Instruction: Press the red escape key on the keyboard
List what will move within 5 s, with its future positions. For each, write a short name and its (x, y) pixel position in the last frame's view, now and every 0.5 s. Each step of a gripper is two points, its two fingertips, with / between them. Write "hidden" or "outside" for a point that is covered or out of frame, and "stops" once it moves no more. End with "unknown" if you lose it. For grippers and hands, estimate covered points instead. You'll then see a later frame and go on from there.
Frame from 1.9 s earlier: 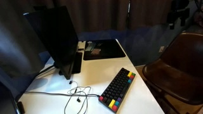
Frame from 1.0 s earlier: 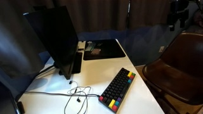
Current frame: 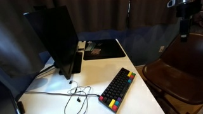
gripper: (186, 37)/(183, 42) (186, 37)/(183, 42) (171, 48)/(173, 57) (146, 65)/(150, 77) (143, 67)/(146, 79) (134, 75)/(138, 89) (121, 81)/(121, 97) (121, 81)/(120, 97) (114, 81)/(113, 95) (107, 90)/(106, 96) (102, 95)/(102, 95)

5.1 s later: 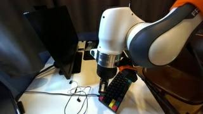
gripper: (102, 95)/(102, 95) (102, 96)/(102, 96) (100, 97)/(100, 97) (100, 96)/(100, 96) (100, 97)/(100, 97) (100, 98)/(100, 98) (99, 97)/(99, 97) (96, 92)/(96, 92) (95, 79)/(93, 86) (101, 63)/(99, 74) (108, 58)/(111, 67)

